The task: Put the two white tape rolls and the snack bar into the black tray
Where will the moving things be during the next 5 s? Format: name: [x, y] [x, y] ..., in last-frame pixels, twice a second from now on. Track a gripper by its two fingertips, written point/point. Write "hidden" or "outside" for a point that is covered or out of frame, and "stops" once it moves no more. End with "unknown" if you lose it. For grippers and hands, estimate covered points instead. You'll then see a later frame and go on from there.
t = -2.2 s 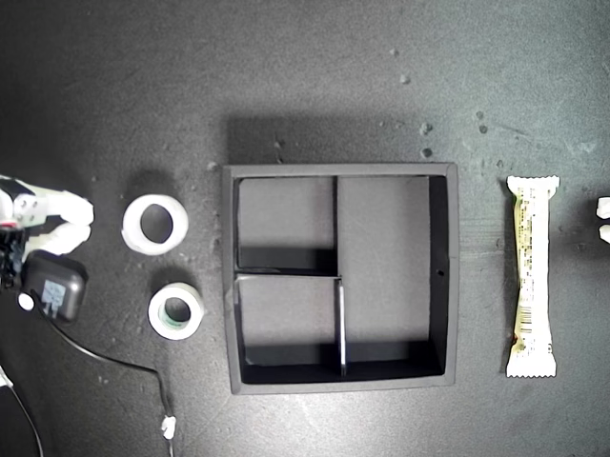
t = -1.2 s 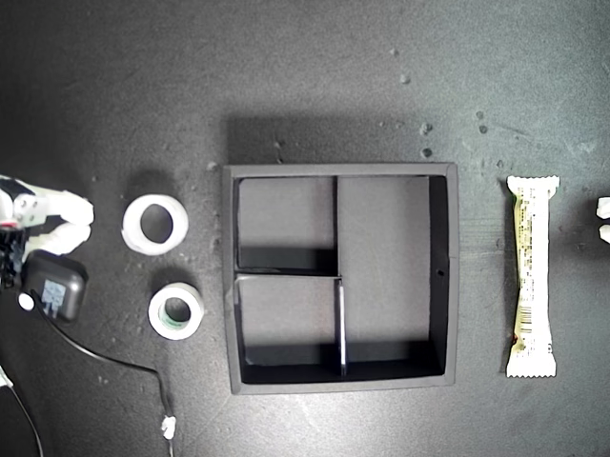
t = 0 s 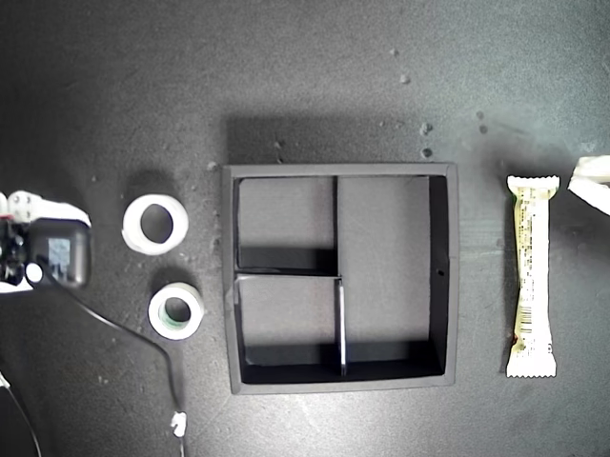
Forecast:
thin white tape roll: [154, 225] [154, 225] [154, 225] [154, 225] [153, 218] [155, 216] [165, 221] [195, 226] [208, 235] [236, 242] [245, 243]
yellow-green snack bar: [532, 277] [532, 277] [532, 277] [532, 277] [532, 277] [532, 277] [531, 277] [530, 277] [530, 284] [474, 313] [424, 328]
robot's left gripper: [77, 241]/[77, 241] [142, 258]/[145, 242] [148, 259]/[159, 234] [138, 262]/[149, 237] [145, 254]/[156, 228] [146, 236]/[147, 232] [165, 243]/[167, 240] [192, 248]/[194, 245] [203, 259]/[204, 256] [226, 265]/[228, 262] [239, 264]/[241, 262]
robot's right gripper: [566, 183]/[566, 183] [566, 216]/[566, 216] [599, 277]/[599, 277] [584, 314]/[582, 305] [584, 322]/[581, 310] [564, 324]/[552, 307] [566, 295]/[549, 277] [535, 288]/[517, 269] [541, 293]/[533, 284] [486, 330]/[479, 323] [406, 339]/[400, 331]

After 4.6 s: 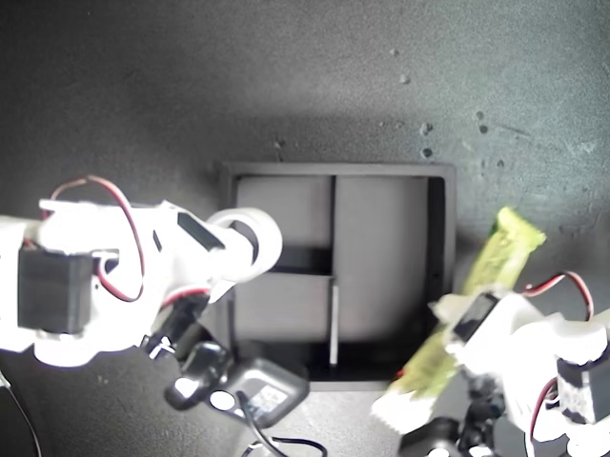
thin white tape roll: [243, 244] [246, 243] [279, 244] [289, 207] [284, 199] stops
thick white tape roll: hidden hidden hidden [176, 311] [176, 311] hidden hidden [176, 311] [176, 311] [173, 308] [190, 311]
yellow-green snack bar: [459, 321] [412, 330] [389, 343] [394, 346] [389, 324] [384, 306] [379, 292] stops
robot's left gripper: [236, 266]/[237, 263] [239, 263]/[240, 261] [266, 263]/[268, 261] [271, 235]/[273, 232] [273, 226]/[282, 208] [260, 230]/[274, 202] [177, 302]/[187, 272] [146, 359]/[154, 326] [175, 350]/[182, 320] [176, 352]/[183, 323] [168, 328]/[169, 314]
robot's right gripper: [451, 328]/[444, 320] [398, 341]/[392, 333] [373, 353]/[366, 346] [377, 359]/[371, 352] [380, 357]/[367, 343] [418, 345]/[390, 313] [534, 273]/[521, 234] outside [586, 262]/[587, 248] [587, 269]/[587, 268] [581, 274]/[581, 274]

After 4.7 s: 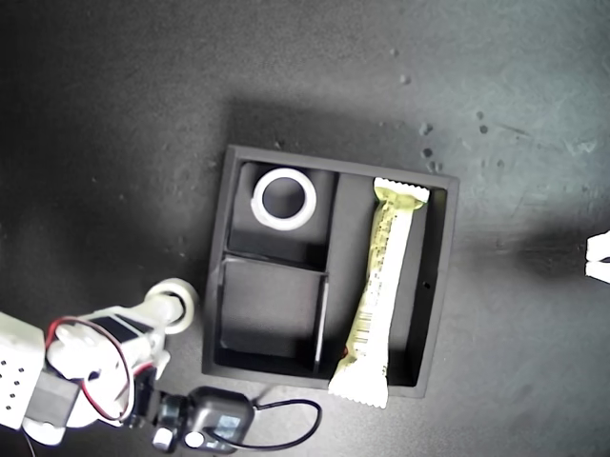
thick white tape roll: [172, 306] [202, 315] [232, 324] [251, 331] [262, 336] [273, 342] [279, 344] stops
robot's left gripper: [171, 351]/[177, 324] [169, 324]/[170, 321] [220, 343]/[221, 340] [247, 345]/[248, 342] [251, 377]/[265, 351] [257, 359]/[271, 328] [102, 263]/[102, 263] [102, 255]/[102, 254] [108, 252]/[108, 252] [85, 244]/[85, 244] [74, 240]/[74, 239]
robot's right gripper: [587, 271]/[587, 271] [574, 271]/[574, 270] [567, 264]/[567, 264] [570, 259]/[570, 258] [570, 255]/[570, 255] [570, 256]/[570, 255] [571, 256]/[571, 255] [572, 252]/[573, 252] [576, 246]/[576, 246] [595, 232]/[597, 225] [601, 237]/[601, 235]

